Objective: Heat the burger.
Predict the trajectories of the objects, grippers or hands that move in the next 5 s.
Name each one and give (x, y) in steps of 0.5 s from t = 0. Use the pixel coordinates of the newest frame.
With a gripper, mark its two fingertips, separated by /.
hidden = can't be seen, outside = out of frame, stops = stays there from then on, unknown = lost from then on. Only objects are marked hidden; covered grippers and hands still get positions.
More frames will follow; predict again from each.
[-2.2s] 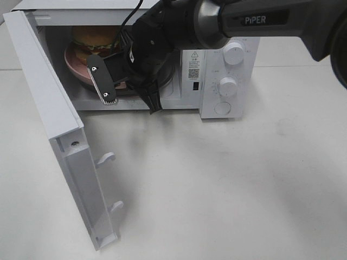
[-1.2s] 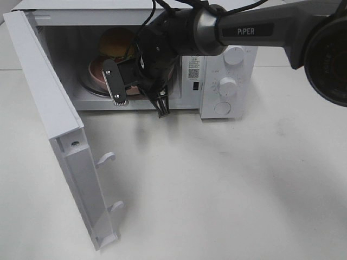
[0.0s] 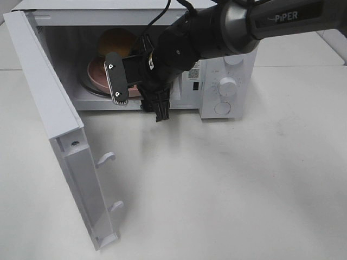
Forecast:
right gripper: (143, 106)/(143, 82) (157, 106)/(158, 81) (171, 105)/(174, 80) (189, 107)/(194, 82) (218, 116)/(230, 94) (285, 138)/(291, 115) (314, 144)/(327, 119) outside outside outside outside

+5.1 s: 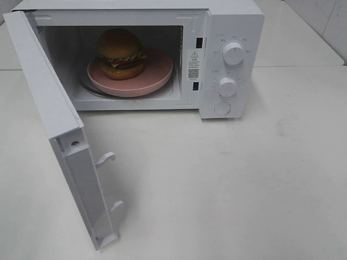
white microwave door: (60, 126) (60, 126) (60, 126) (60, 126) (60, 126) (60, 126) (60, 126) (60, 126) (60, 126) (72, 120) (97, 102)
left gripper: outside outside outside outside outside outside outside outside outside (45, 101)/(47, 108) (84, 84)/(85, 90)

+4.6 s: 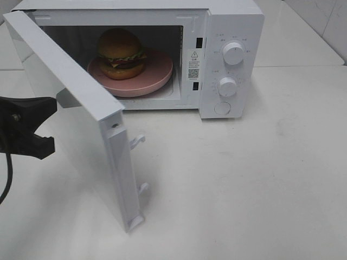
white microwave door: (77, 117) (101, 98) (109, 81) (114, 70) (114, 67) stops
left gripper: (54, 100)/(56, 107) (91, 80)/(93, 86) (115, 61)/(118, 66) (139, 50)/(142, 54) (152, 51)/(156, 55) (152, 54)/(156, 58) (161, 93)/(168, 96) (134, 131)/(143, 136) (36, 108)/(44, 112) outside outside

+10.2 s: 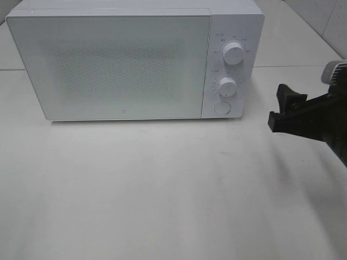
right gripper: (281, 88)/(327, 91) (245, 99)/(291, 101) (221, 89)/(264, 90) (211, 83)/(252, 84) (206, 80)/(246, 81) (207, 83)/(247, 84) (205, 83)/(244, 85) (210, 83)/(241, 85) (215, 83)/(239, 85) (219, 83)/(237, 84) (220, 82)/(237, 86)

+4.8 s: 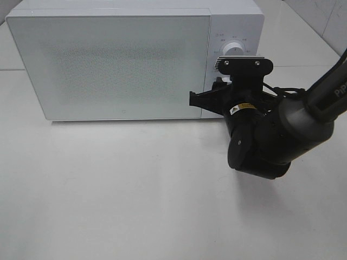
right gripper: (219, 83)/(237, 84) (221, 80)/(236, 89) (226, 77)/(233, 93) (227, 77)/(230, 94) (228, 78)/(228, 94) (230, 78)/(226, 95) (232, 79)/(223, 95) (232, 79)/(223, 95) (232, 77)/(224, 98) (228, 74)/(225, 110) (214, 94)/(228, 129)

